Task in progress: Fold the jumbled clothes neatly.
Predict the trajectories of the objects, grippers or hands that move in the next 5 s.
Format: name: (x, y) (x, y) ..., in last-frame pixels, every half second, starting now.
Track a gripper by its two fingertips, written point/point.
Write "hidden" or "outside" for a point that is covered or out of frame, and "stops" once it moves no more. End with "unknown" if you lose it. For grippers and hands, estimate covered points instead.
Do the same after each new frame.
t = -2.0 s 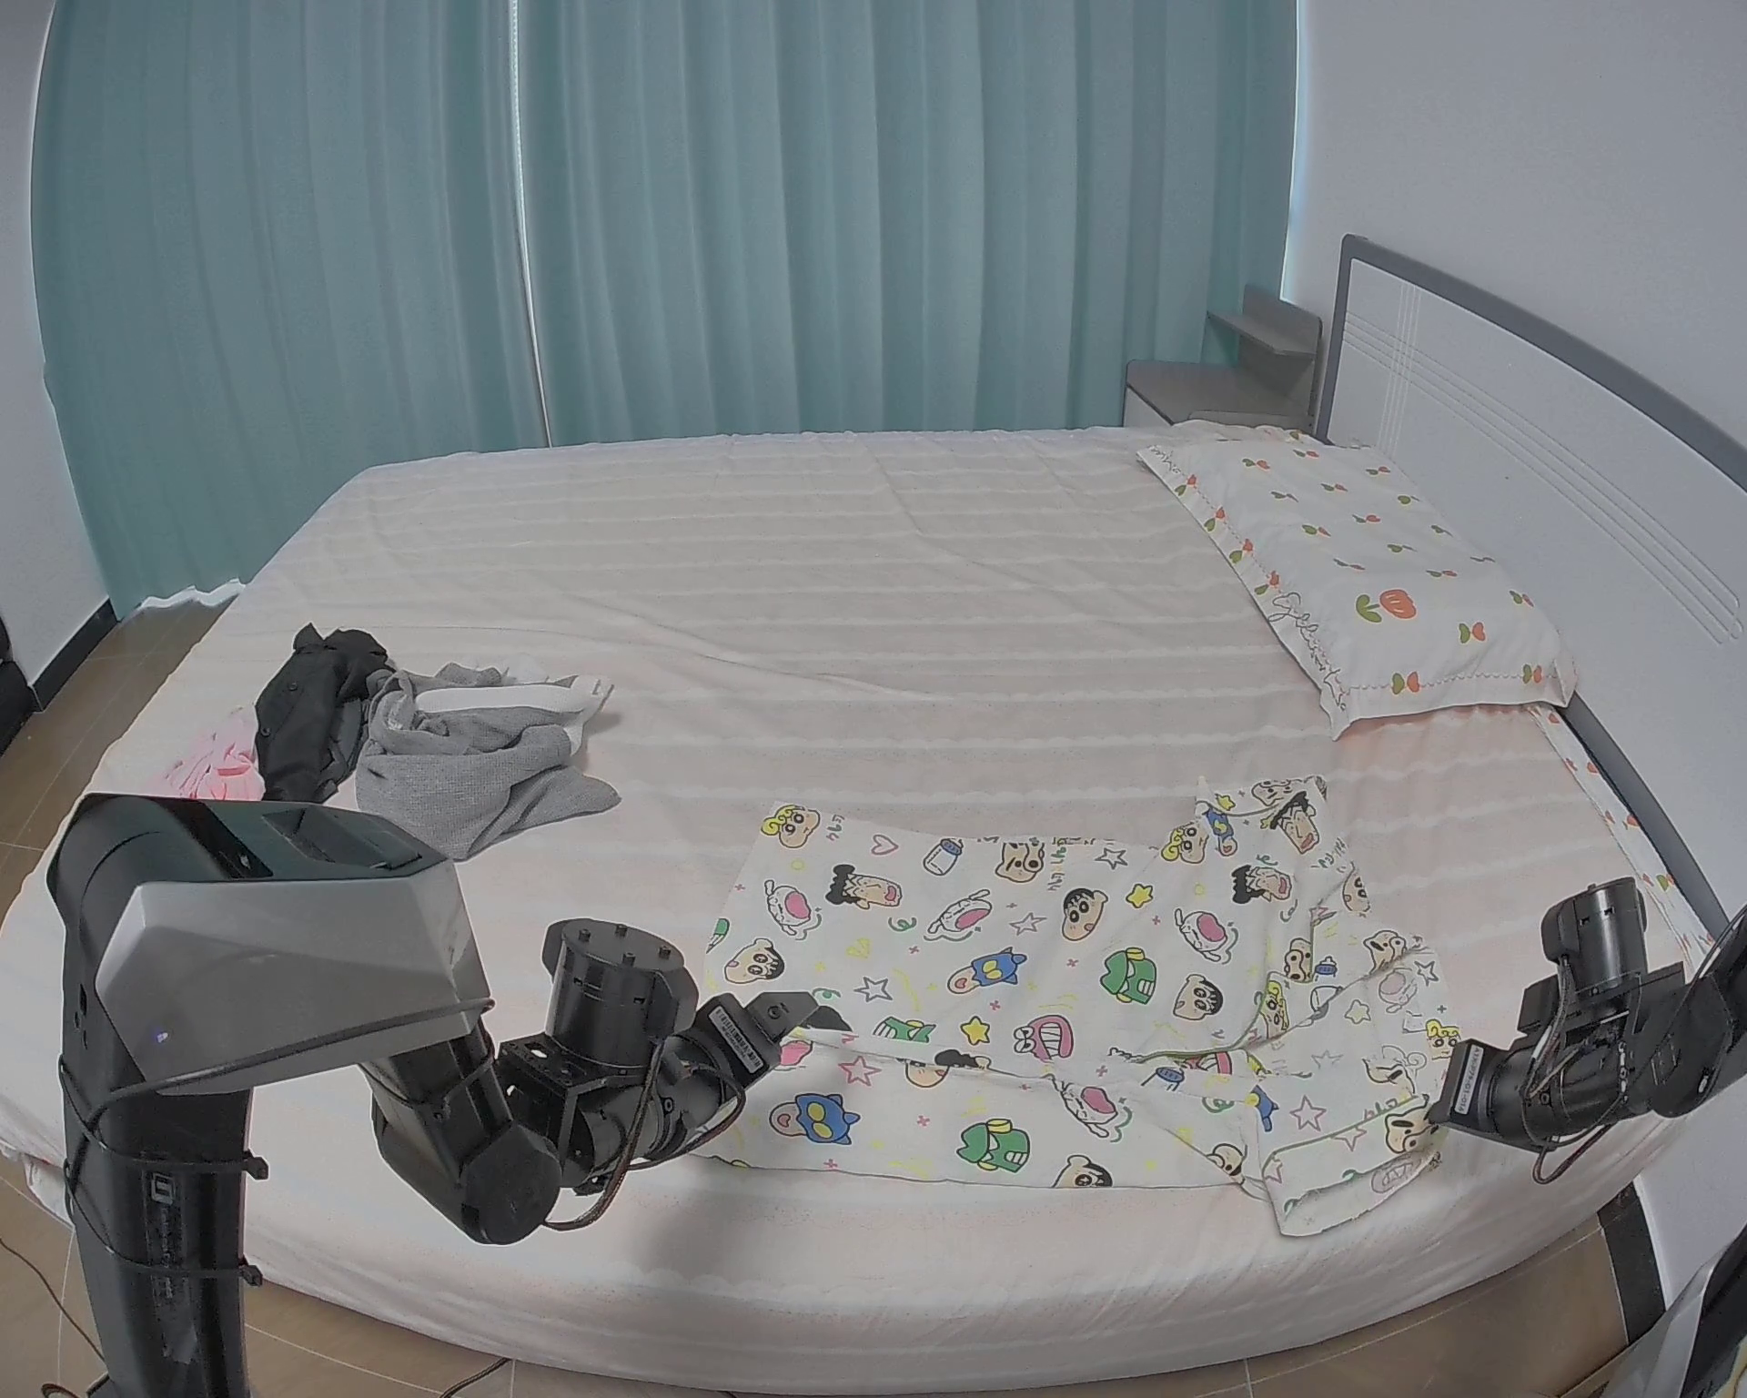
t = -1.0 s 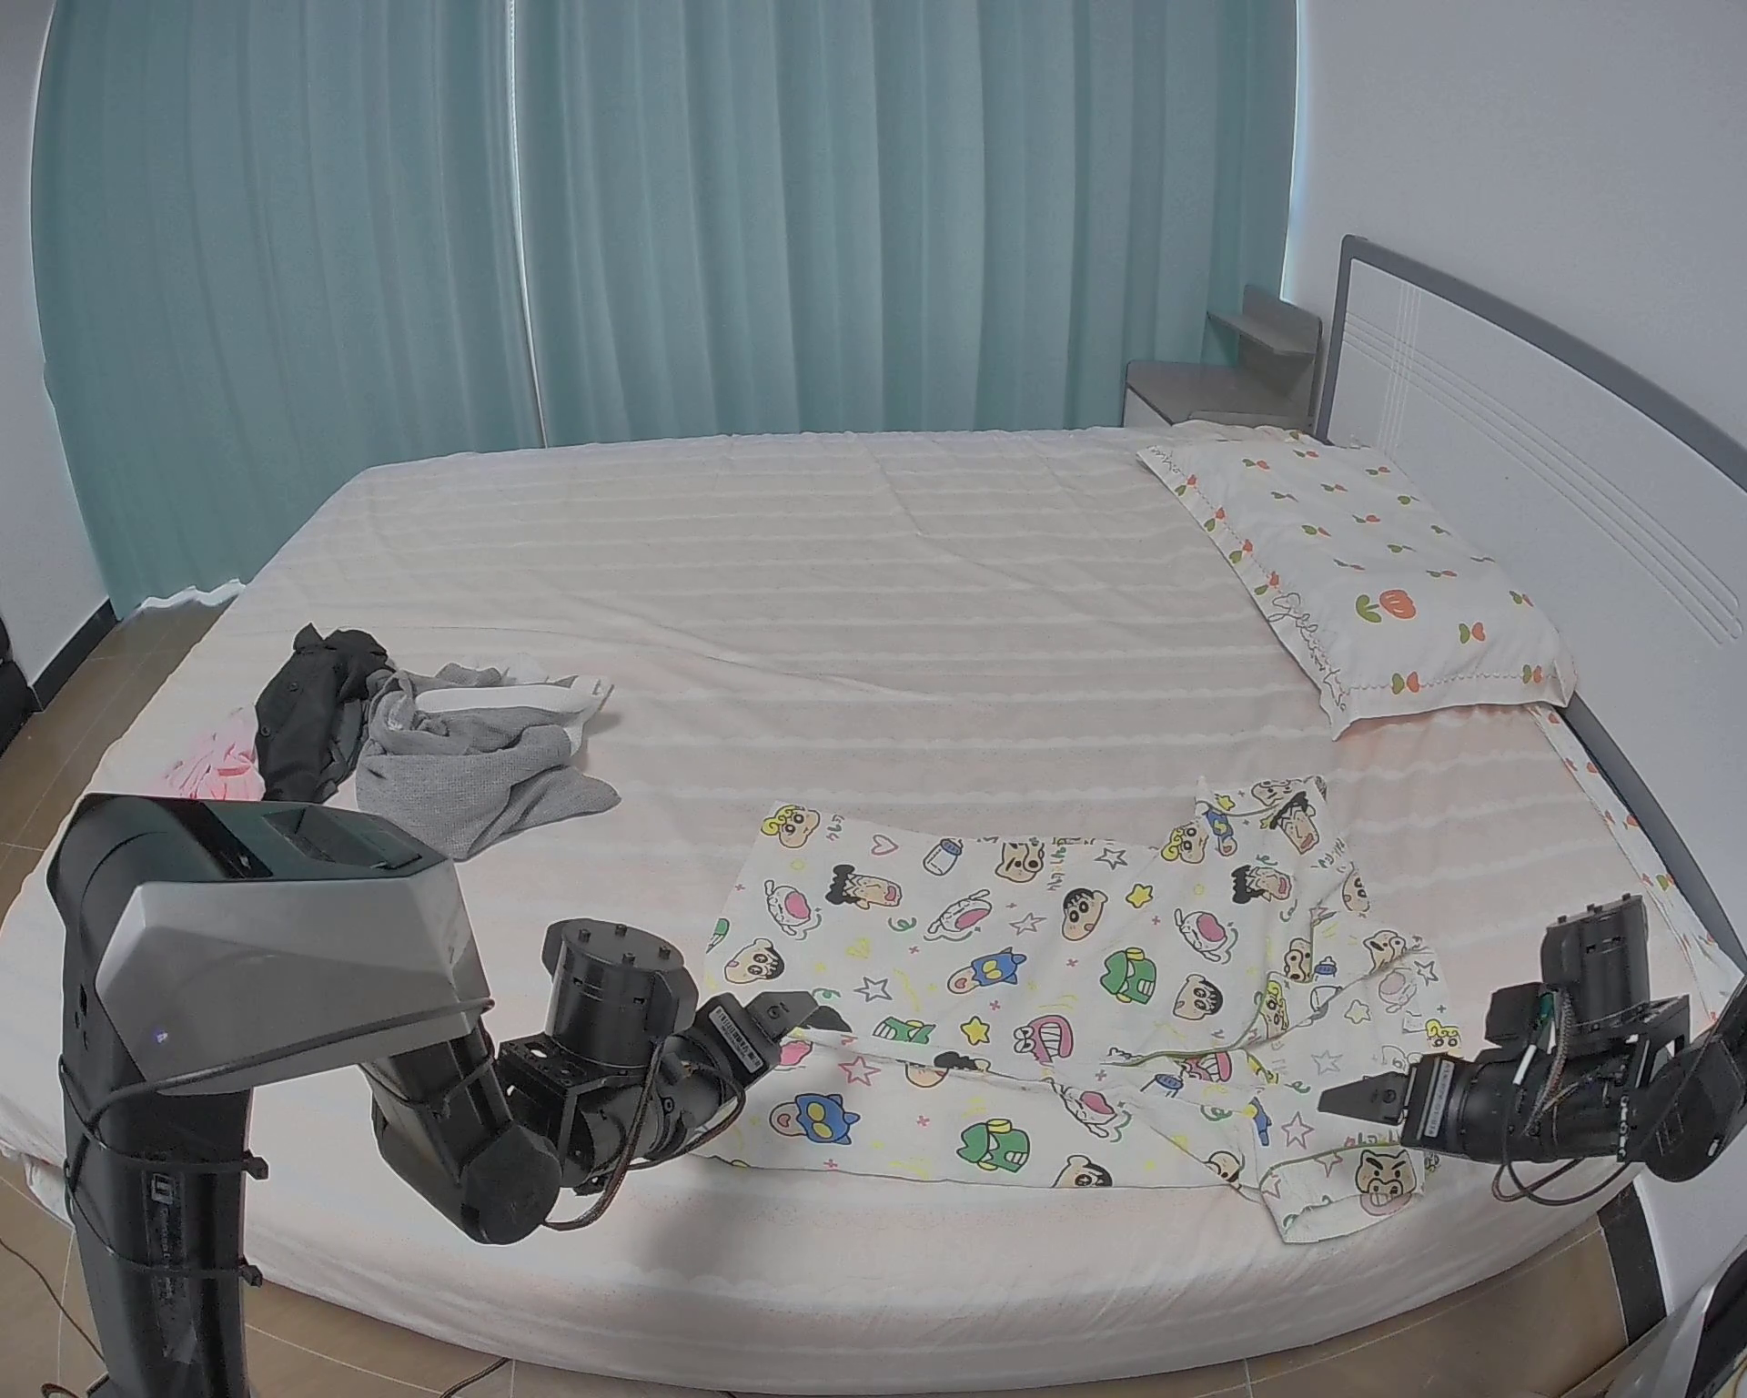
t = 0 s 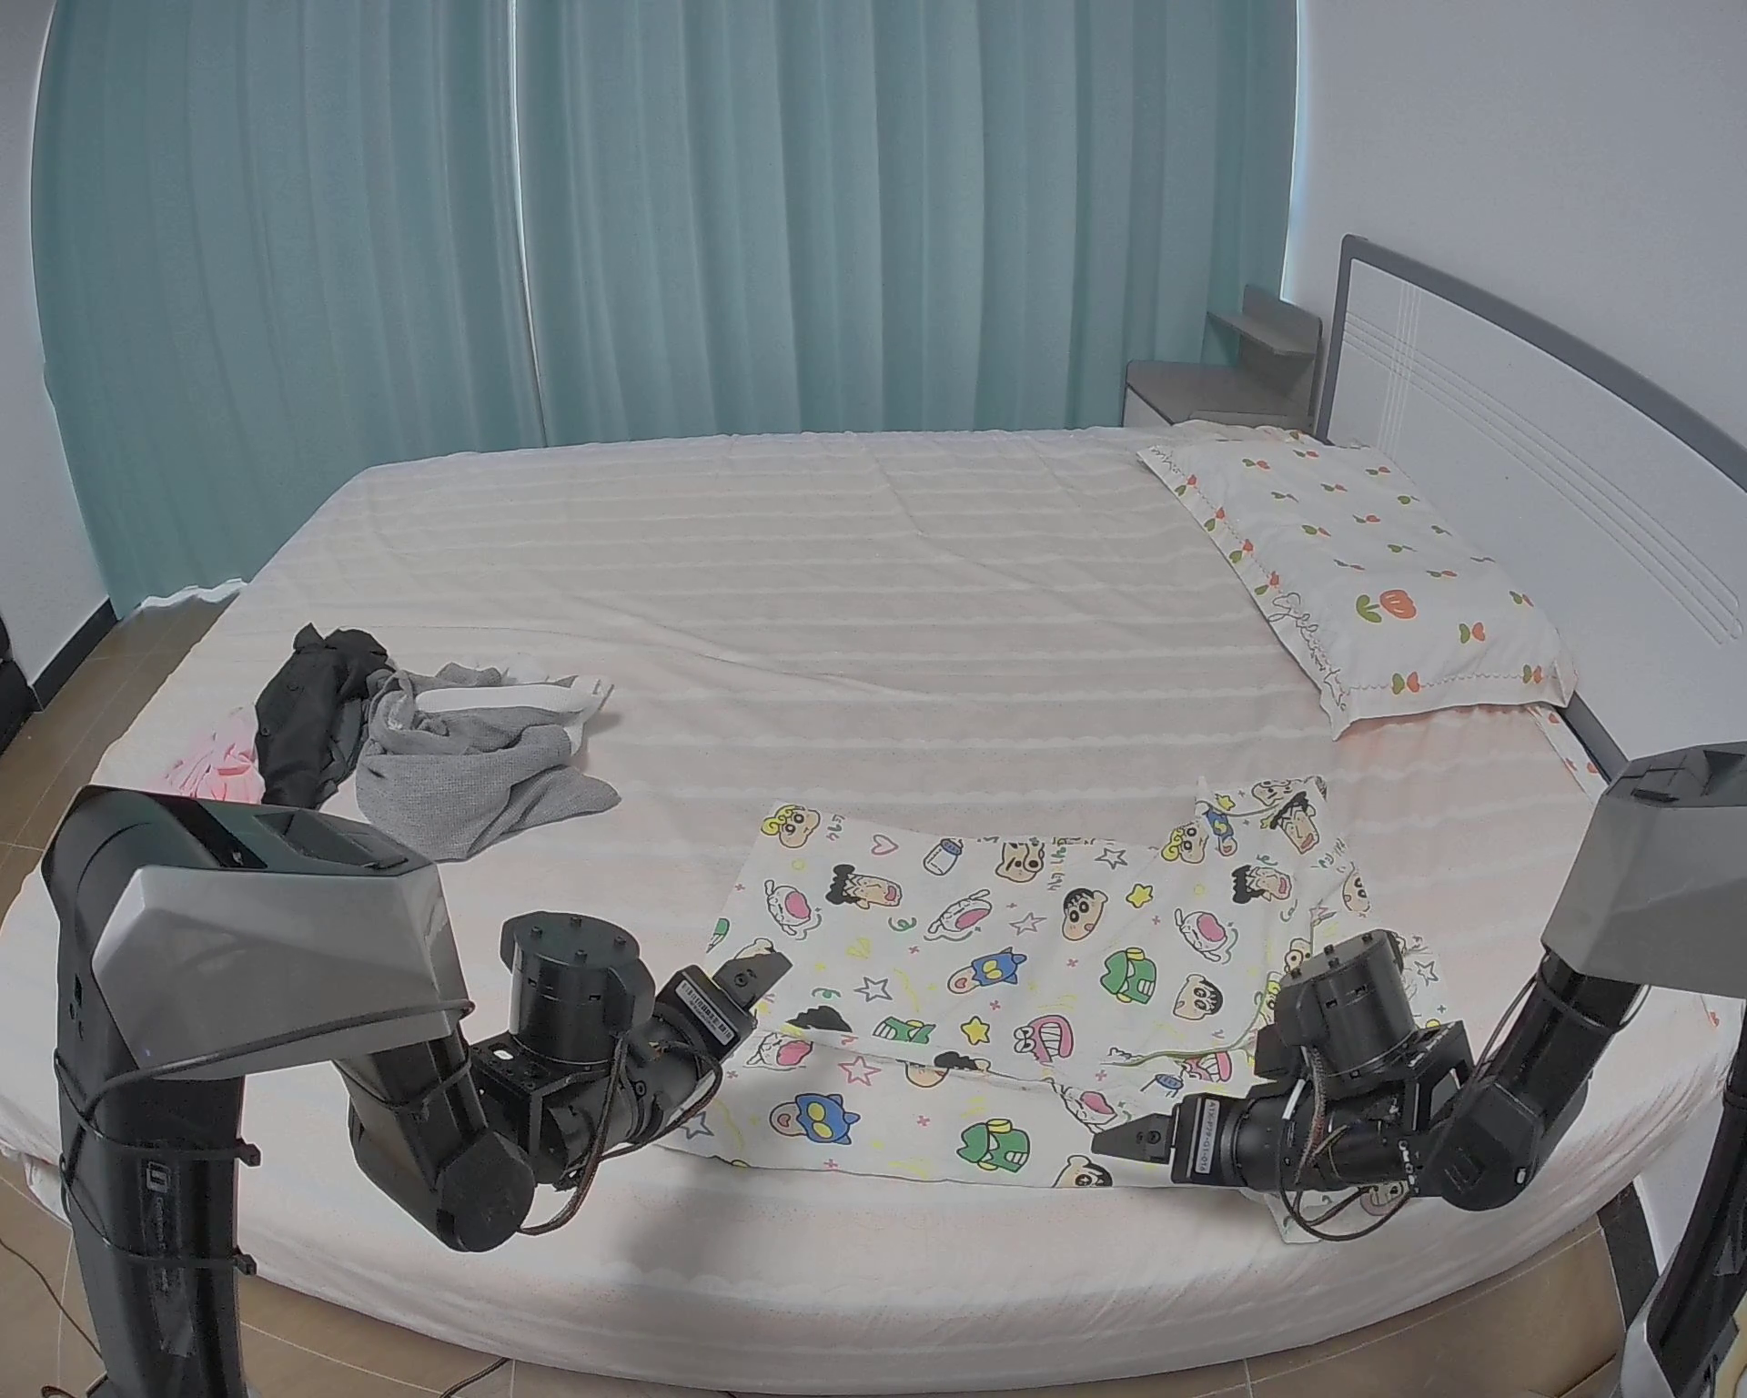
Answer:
robot's left gripper: (700, 1049)/(779, 965) (701, 1049)/(780, 965) (701, 1050)/(780, 966) (702, 1050)/(781, 966) (703, 1050)/(782, 966) (702, 1051)/(782, 967) (703, 1050)/(783, 967) (699, 1041)/(784, 963) (713, 1040)/(831, 1000) (671, 1060)/(782, 1063) (663, 1073)/(771, 1077)
robot's right gripper: (1099, 1134)/(1209, 1150) (1093, 1092)/(1208, 1109) (1105, 1031)/(1220, 1049) (1094, 1003)/(1206, 1025) (1061, 994)/(1174, 1021) (920, 1051)/(1043, 1065) (886, 1021)/(1003, 1047) (1002, 891)/(1108, 946) (1281, 910)/(1348, 981) (1328, 947)/(1384, 1019) (1327, 955)/(1383, 1026)

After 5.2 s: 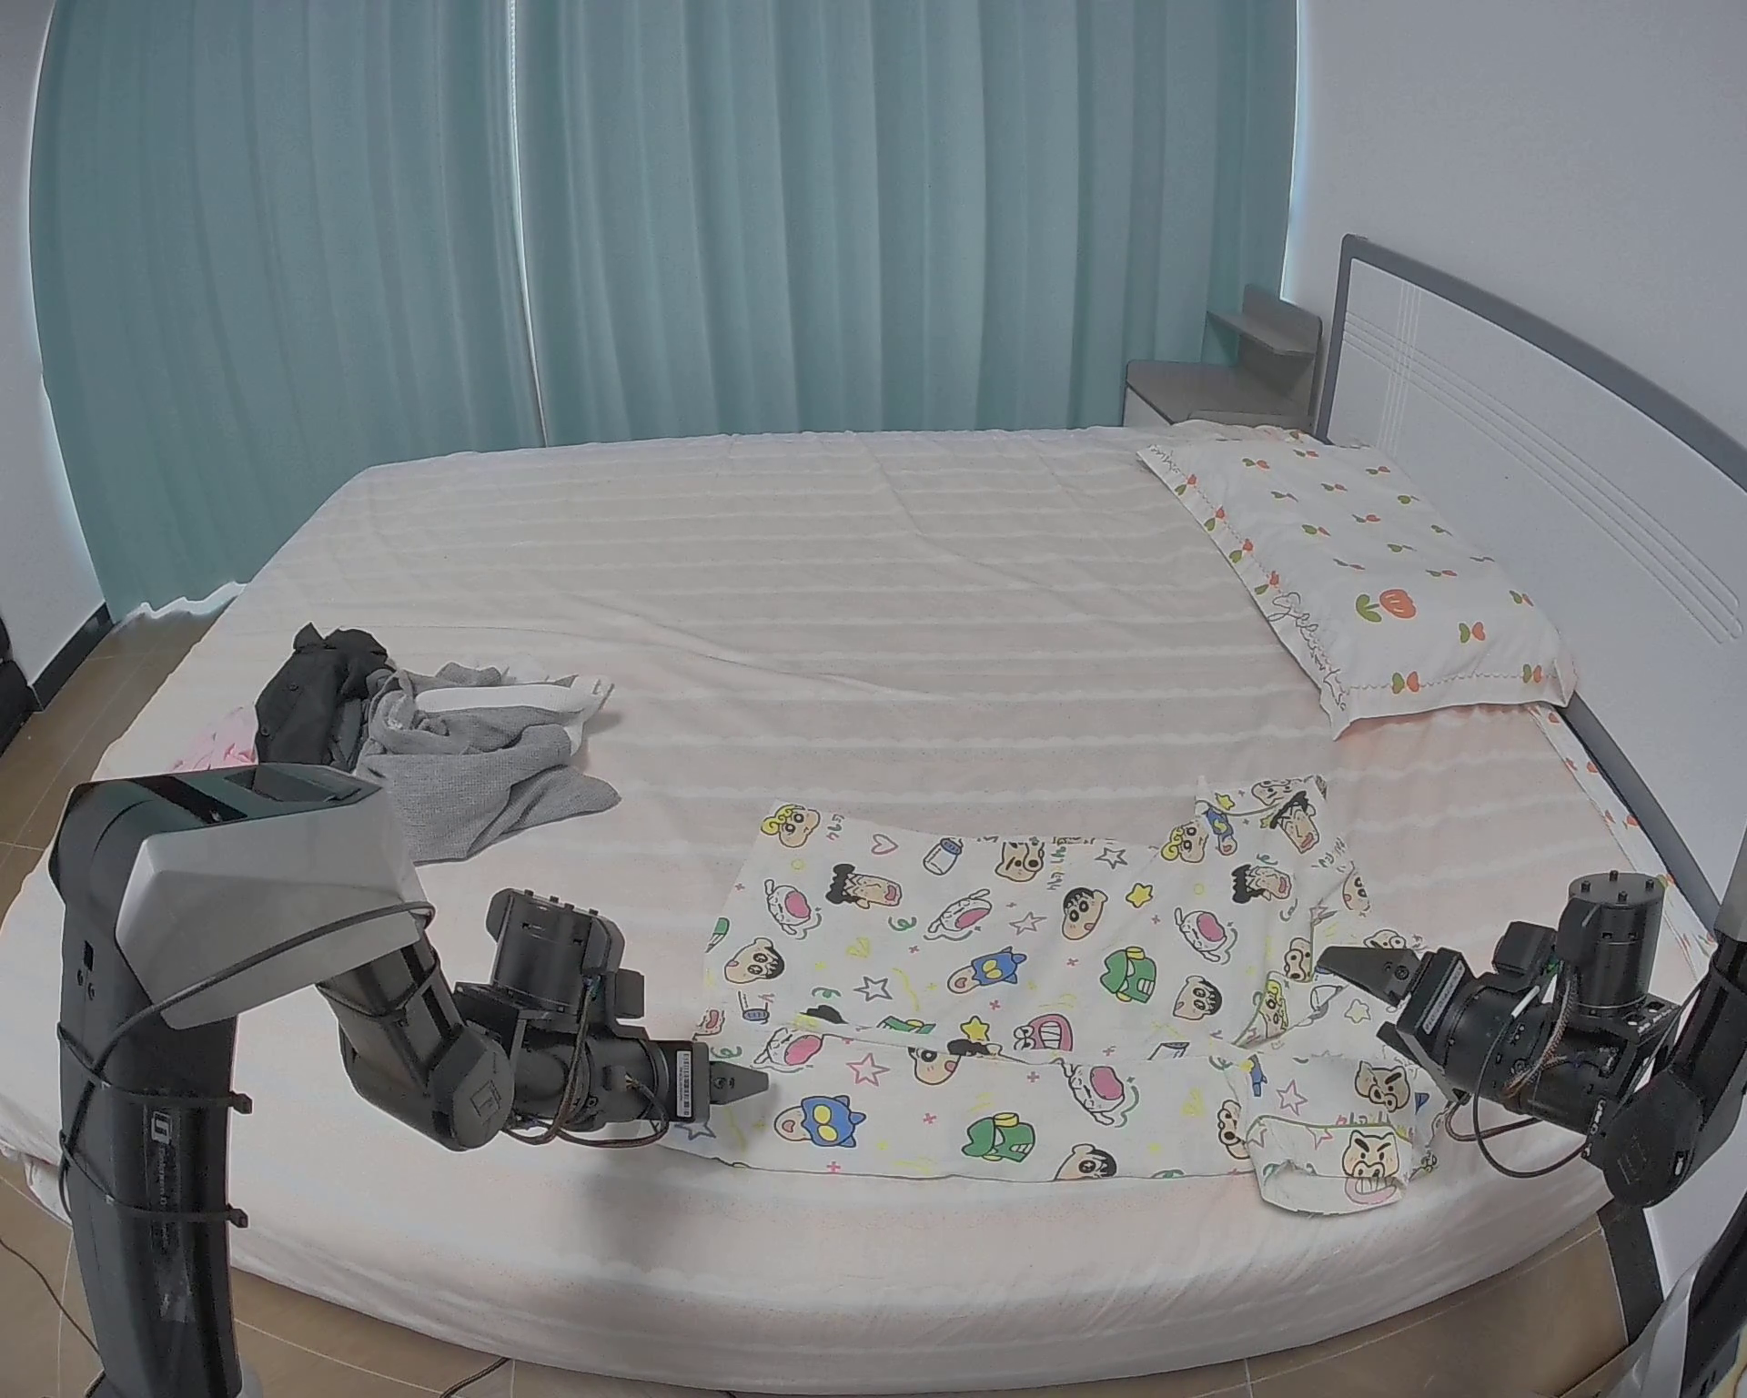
robot's left gripper: (671, 1078)/(750, 1081) (674, 1102)/(680, 1102) (651, 1141)/(661, 1142) (621, 1111)/(724, 1089) (638, 1079)/(722, 1036) (635, 1087)/(719, 1045) (635, 1088)/(719, 1046) (635, 1088)/(719, 1046) (635, 1088)/(719, 1047) (656, 1046)/(743, 1007) (684, 1047)/(782, 1031)
robot's right gripper: (1326, 957)/(1383, 1028) (1324, 962)/(1381, 1032) (1321, 970)/(1379, 1039) (1360, 960)/(1424, 1013) (1358, 1024)/(1420, 1032) (1338, 1064)/(1387, 1059) (1346, 1075)/(1350, 1075) (1363, 1051)/(1365, 1051) (1379, 1006)/(1380, 1006) (1373, 1017)/(1375, 1017) (1366, 1030)/(1368, 1030)

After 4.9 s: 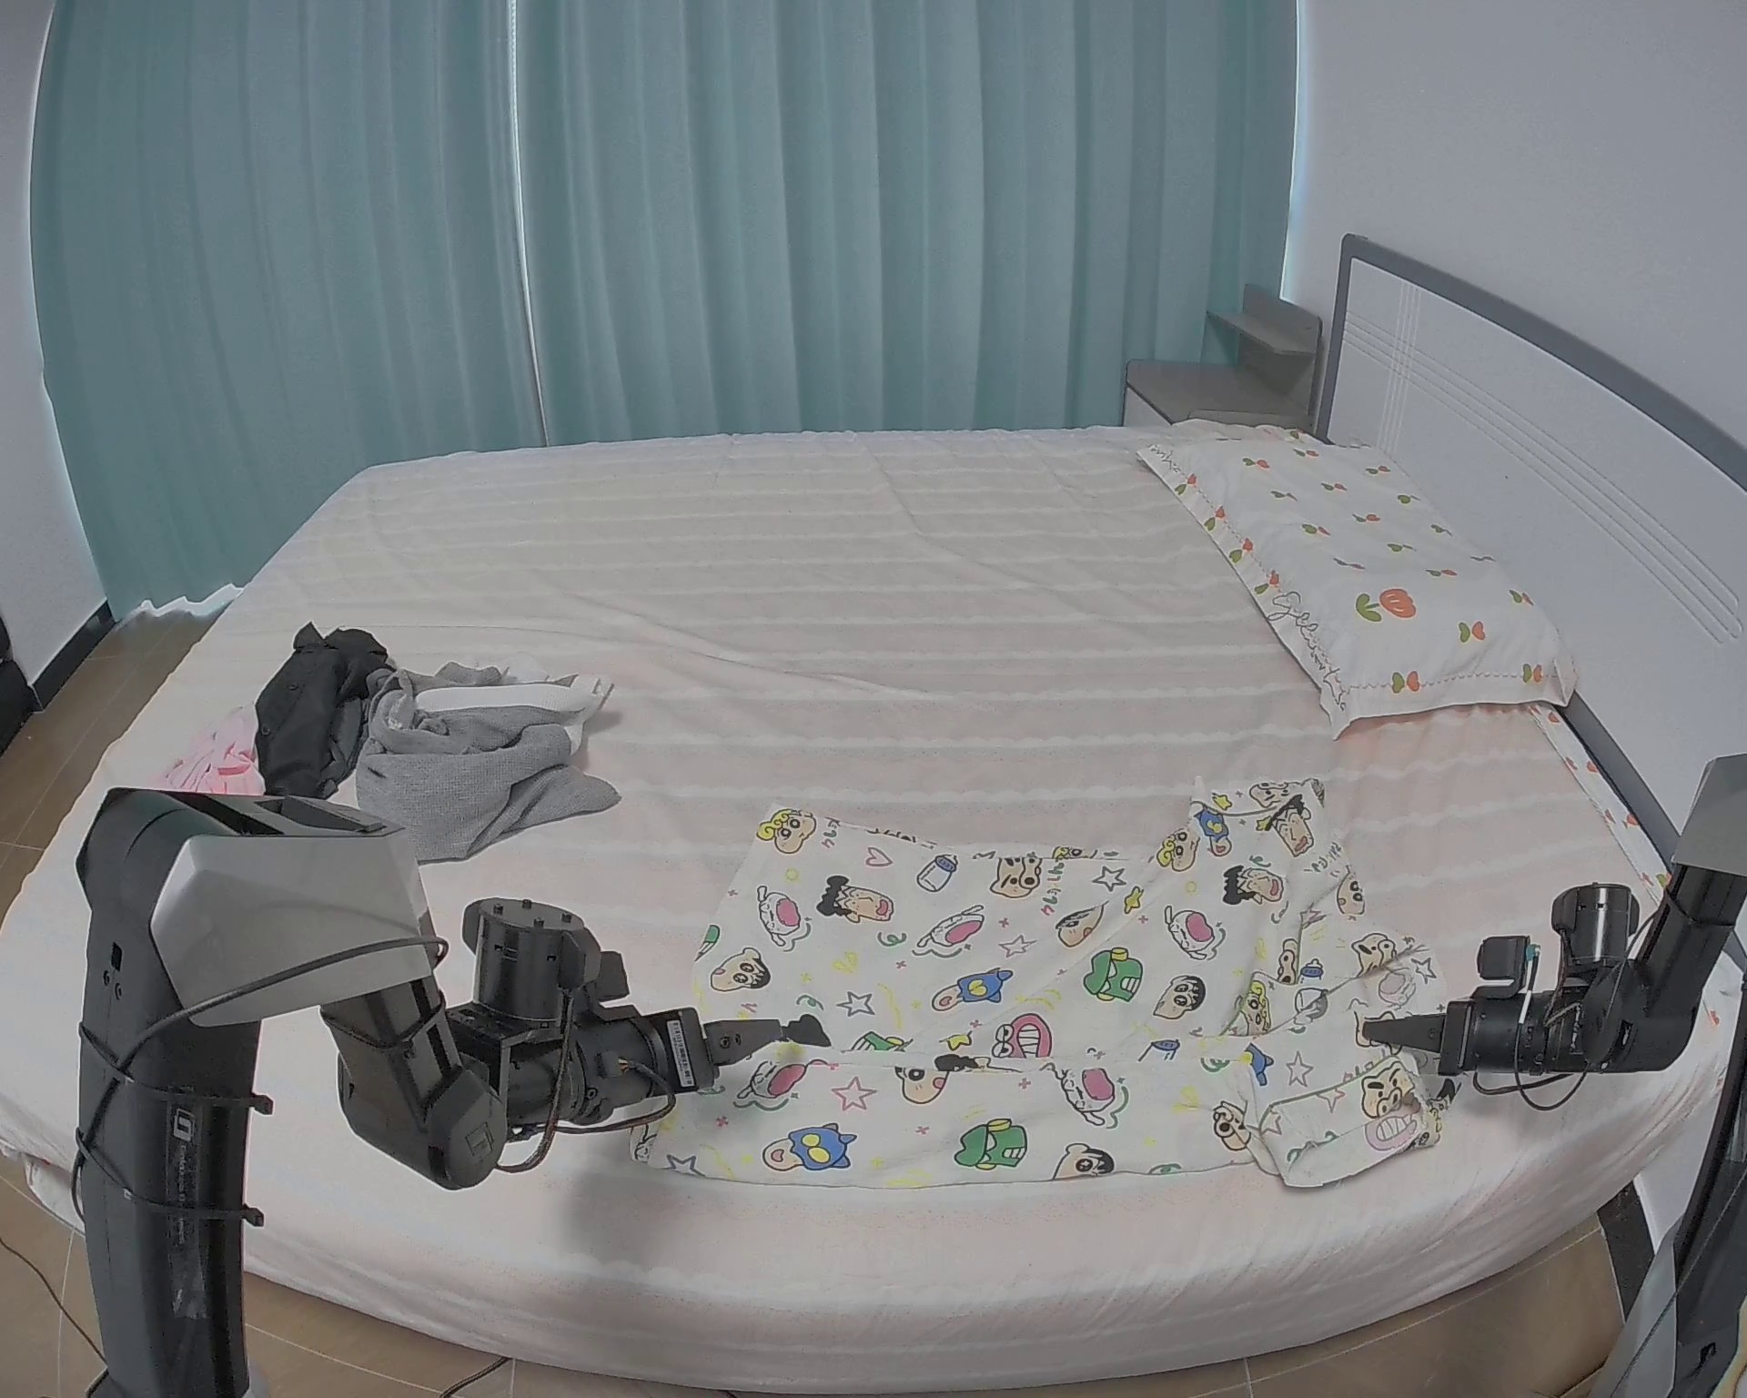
white cartoon-print shirt: (1065, 1005) (1065, 1005) (1065, 1005) (1061, 1001) (1059, 998) (1059, 995) (1059, 995) (1059, 998) (1058, 1017) (1056, 1046) (1045, 1057)
robot's left gripper: (678, 1046)/(777, 1029) (704, 1054)/(768, 1045) (712, 1048)/(715, 1047) (687, 1020)/(690, 1019) (663, 1009)/(666, 1008) (668, 1015)/(672, 1015) (639, 1031)/(726, 1011) (636, 1022)/(721, 972) (628, 999)/(713, 946) stops
robot's right gripper: (1367, 1029)/(1369, 1029) (1366, 1031)/(1368, 1031) (1367, 1028)/(1369, 1027) (1369, 1020)/(1371, 1020) (1375, 991)/(1377, 991) (1363, 994)/(1365, 994) (1341, 1010)/(1378, 1006) (1369, 979)/(1417, 986) (1389, 947)/(1431, 969) stops

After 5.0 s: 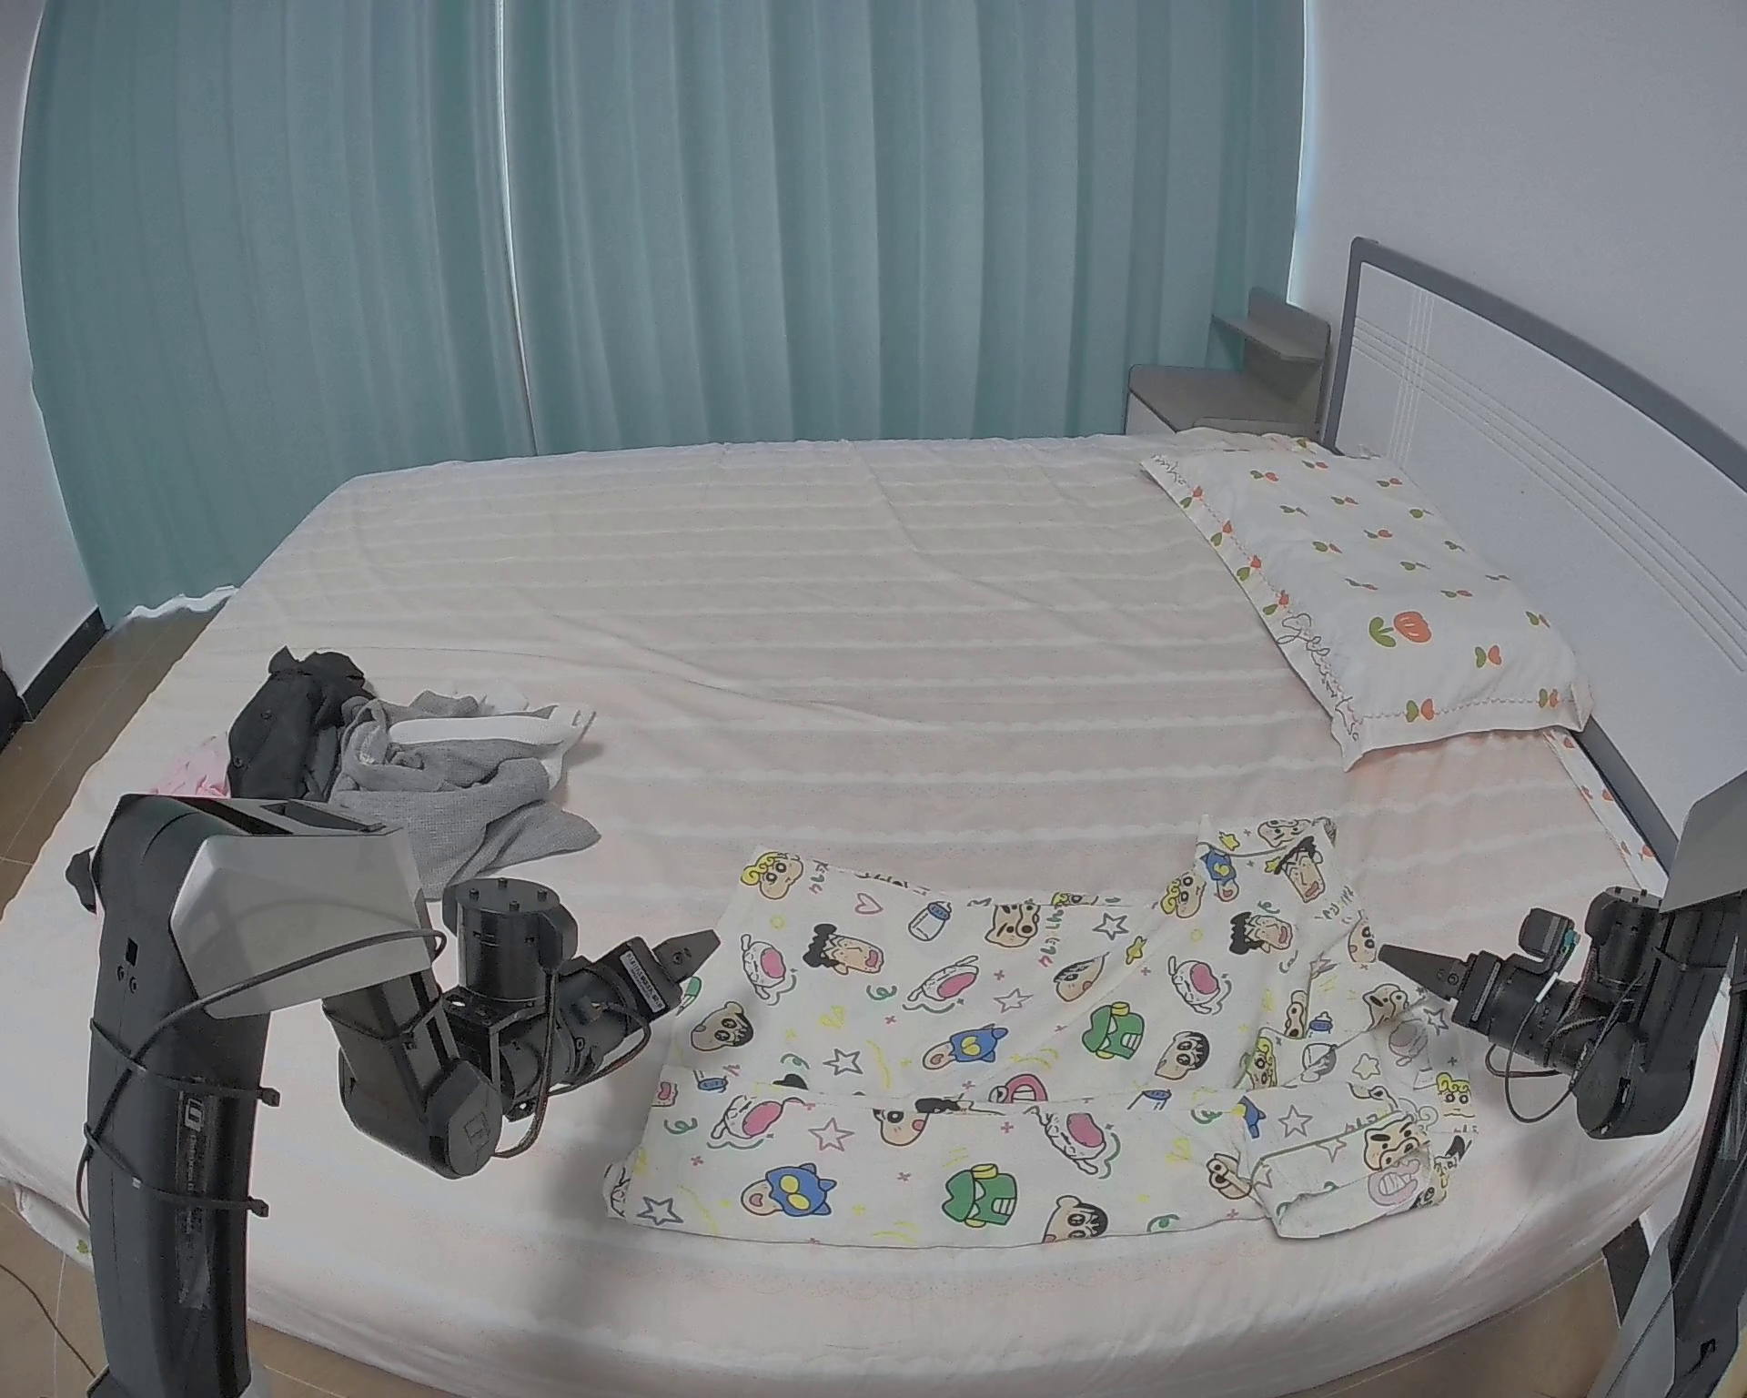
white cartoon-print shirt: (1045, 1057) (994, 1065) (996, 1106) stops
robot's left gripper: (627, 995)/(713, 942) (622, 980)/(706, 926) (626, 959)/(711, 908) (639, 912)/(739, 889) (660, 922)/(762, 912) (707, 923)/(712, 922) (668, 902)/(671, 902) (657, 908)/(661, 908) (653, 909)/(657, 909) stops
robot's right gripper: (1387, 950)/(1429, 972) (1382, 951)/(1425, 973) (1381, 954)/(1423, 976) (1375, 962)/(1418, 983) (1369, 968)/(1412, 988) (1367, 969)/(1410, 989) (1359, 939)/(1407, 962) (1304, 857)/(1367, 890) (1244, 872)/(1309, 903) (1244, 906)/(1266, 914) (1275, 897)/(1277, 898)

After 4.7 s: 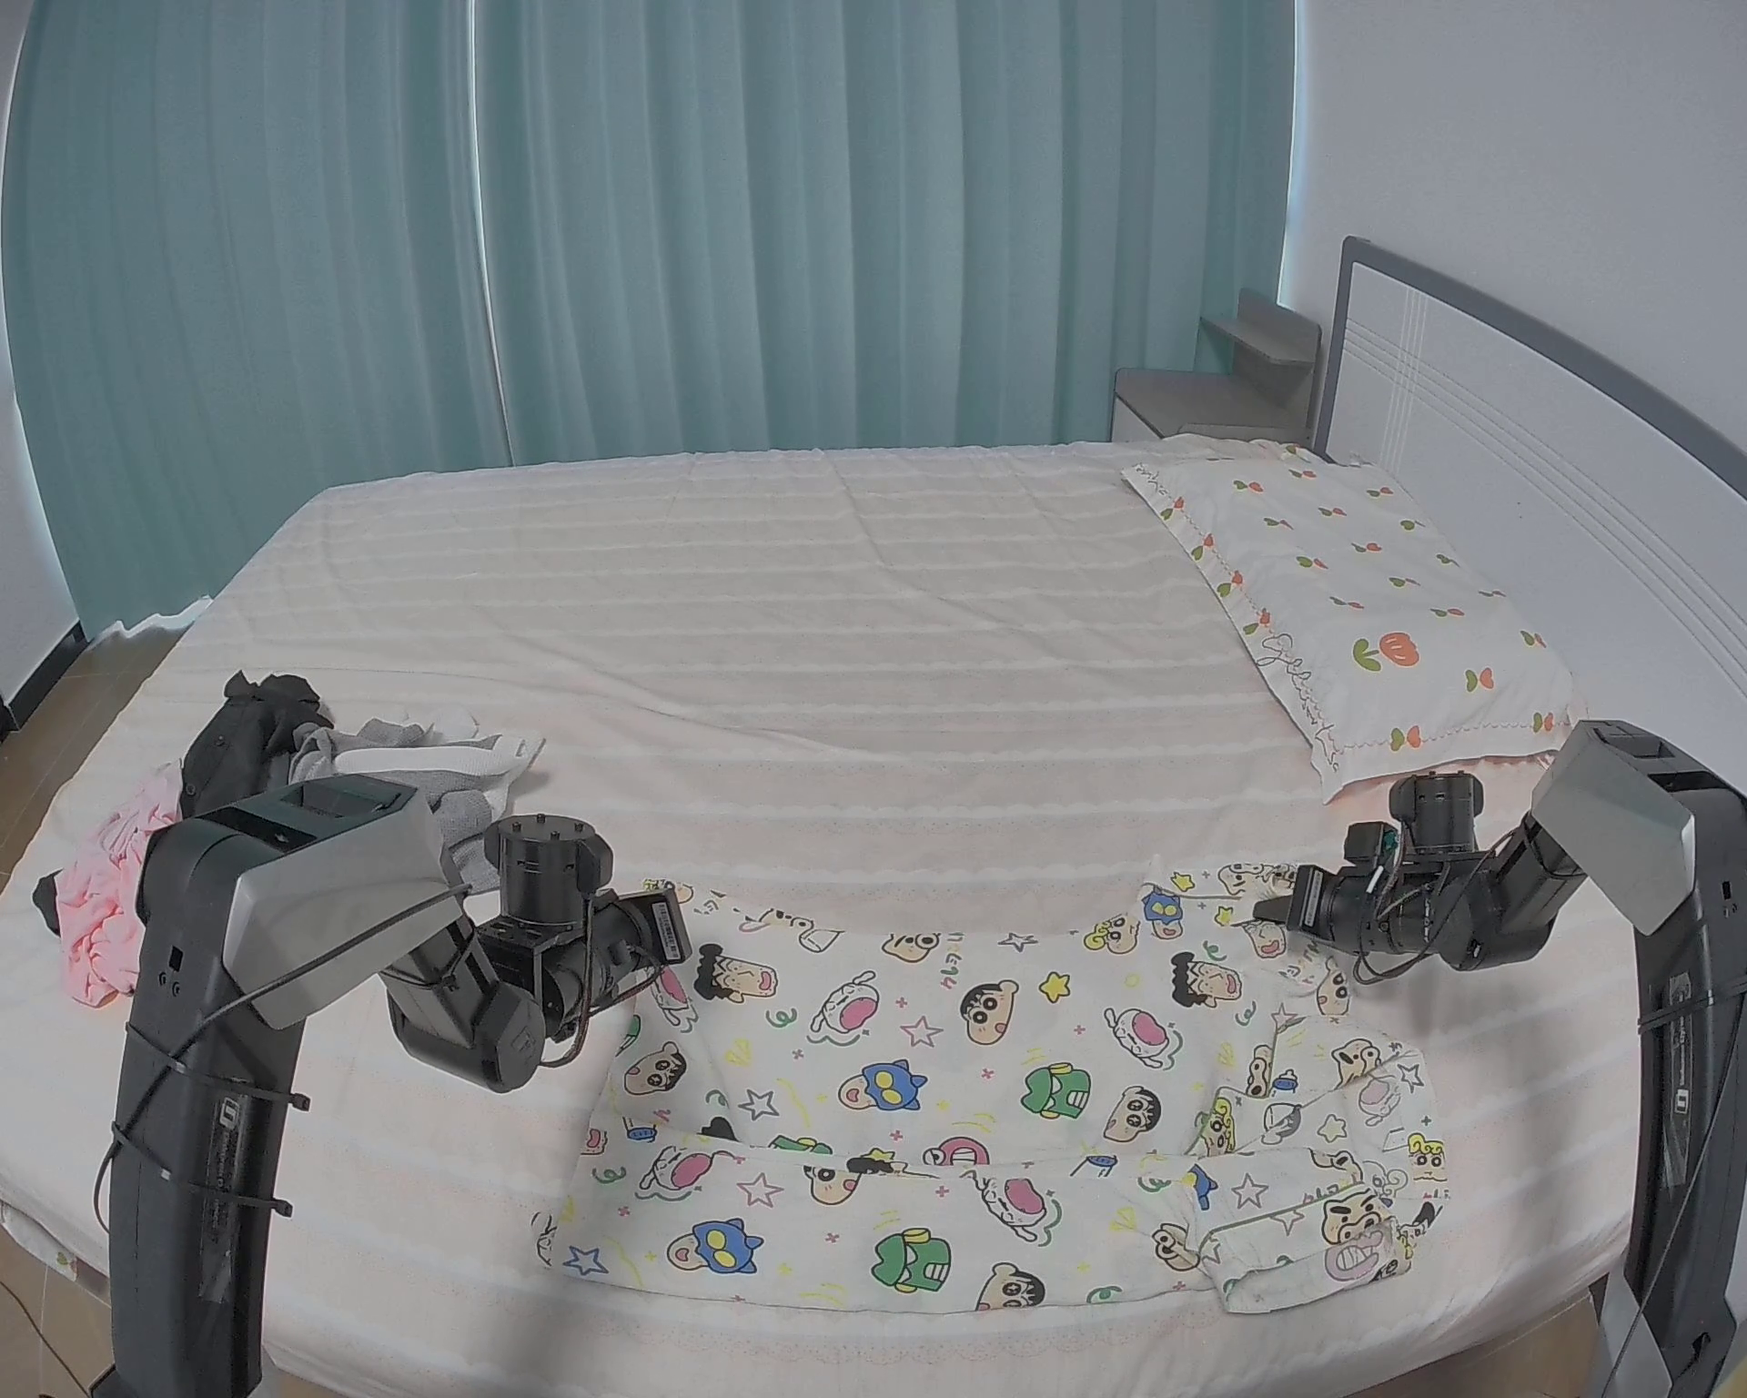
white cartoon-print shirt: (988, 1100) (988, 1098) (988, 1095) (986, 1110) (985, 1132) (985, 1141) stops
robot's left gripper: (653, 902)/(656, 902) (647, 890)/(651, 889) (638, 881)/(642, 881) (628, 901)/(632, 901) (627, 948)/(631, 948) (622, 996)/(626, 996) (623, 1065)/(629, 1066) (542, 1099)/(658, 1109) (527, 1090)/(612, 1029) (549, 1103)/(616, 1021) (555, 1121)/(624, 1041)
robot's right gripper: (1260, 908)/(1263, 909) (1279, 891)/(1281, 892) (1293, 894)/(1295, 895) (1309, 942)/(1311, 942) (1316, 1001)/(1318, 1001) (1328, 1061)/(1329, 1060) (1328, 1110)/(1330, 1109) (1328, 1138)/(1377, 1122) (1390, 1059)/(1438, 1062) (1294, 1001)/(1344, 1005) (1256, 1089)/(1331, 1091)

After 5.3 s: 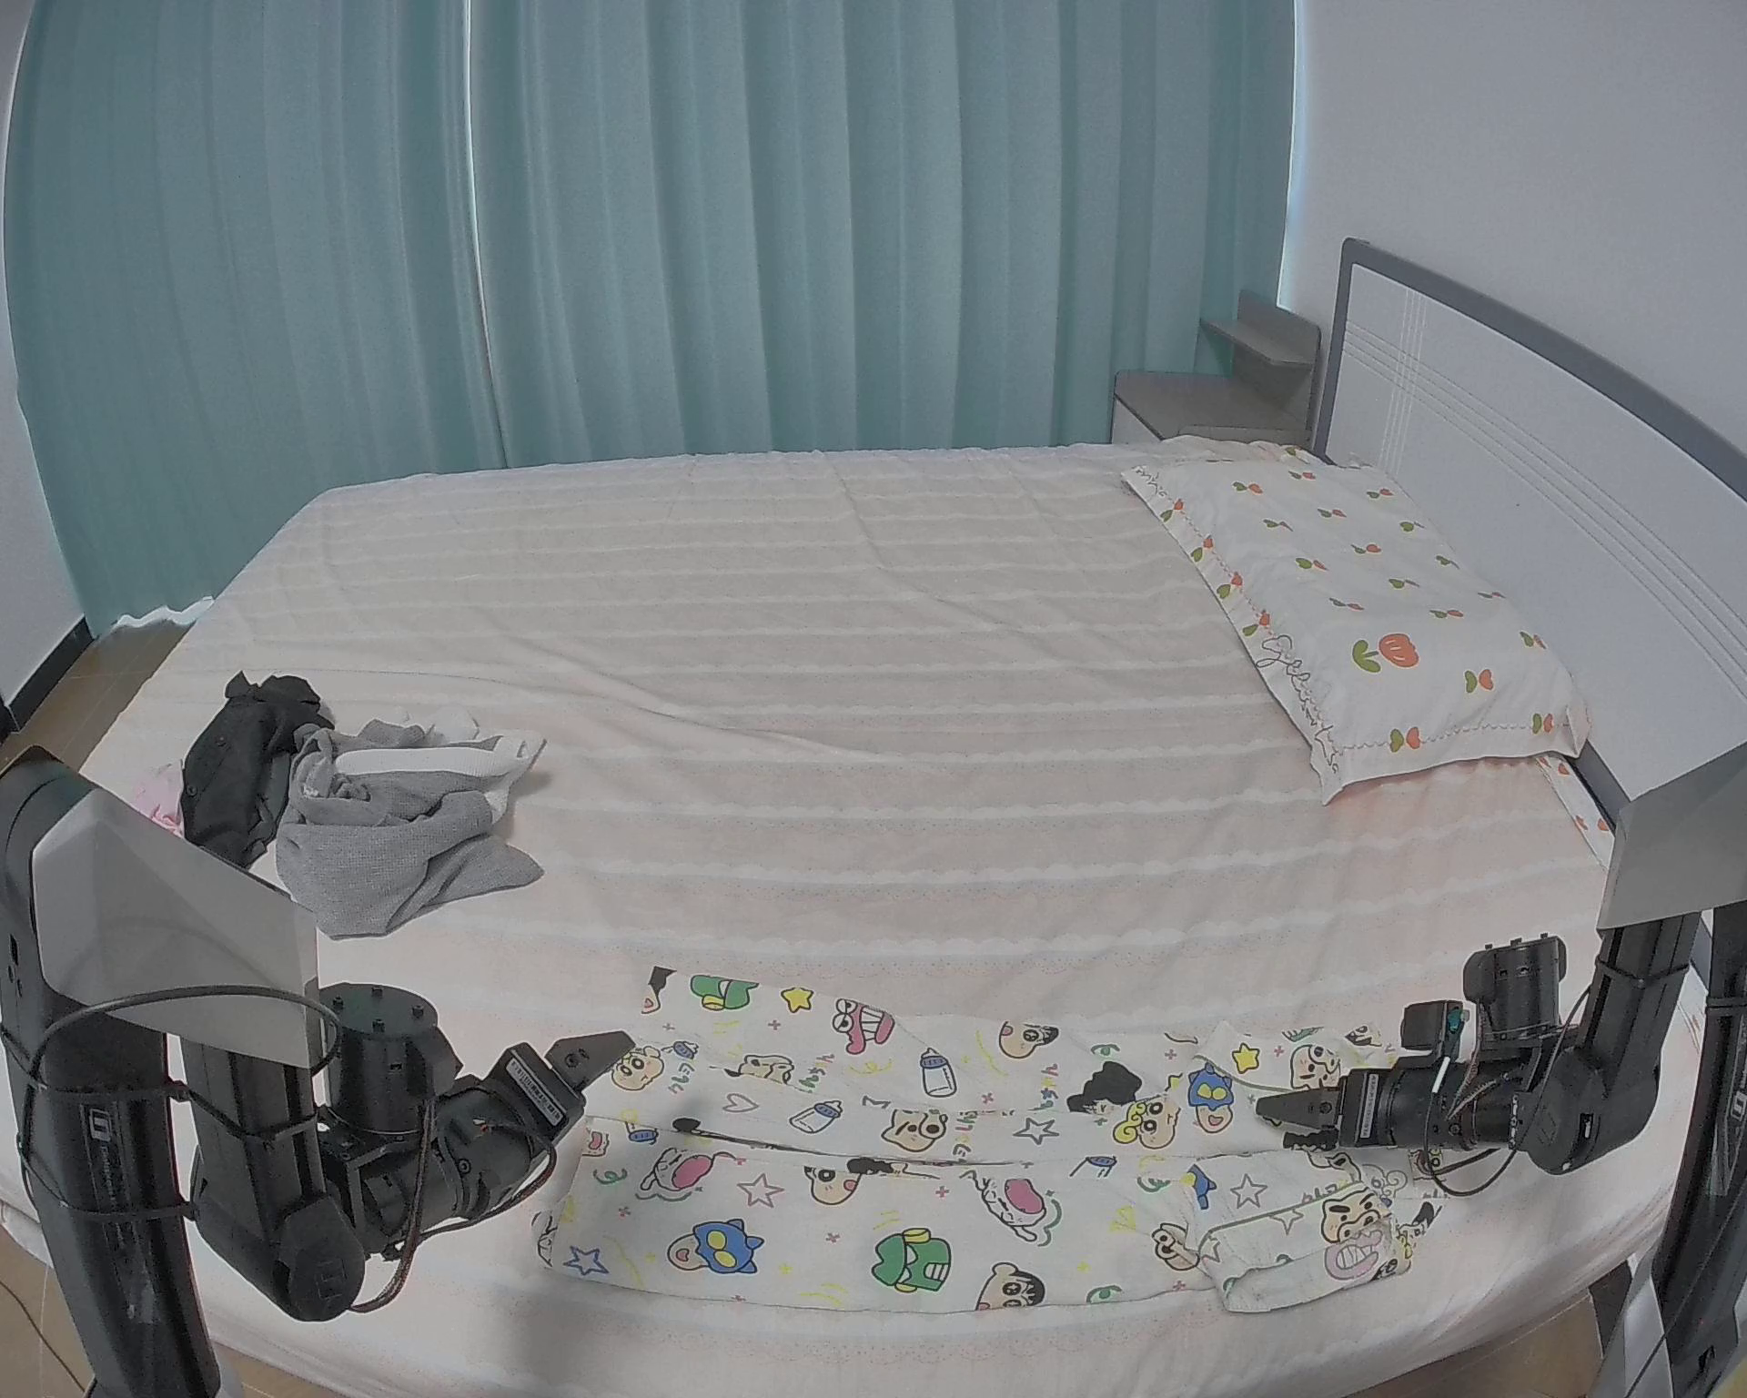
robot's left gripper: (555, 1125)/(625, 1044) (568, 1137)/(641, 1059) (572, 1146)/(645, 1069) stops
robot's right gripper: (1264, 1101)/(1342, 1102) (1286, 995)/(1363, 995) (1250, 1046)/(1324, 1029) (1257, 1062)/(1317, 1049) (1292, 1042)/(1295, 1041) (1275, 1036)/(1278, 1035) (1261, 1051)/(1297, 1037) (1271, 1032)/(1344, 1009) (1213, 1044)/(1289, 1013) (1232, 1075)/(1309, 1032) (1279, 1059)/(1283, 1056)

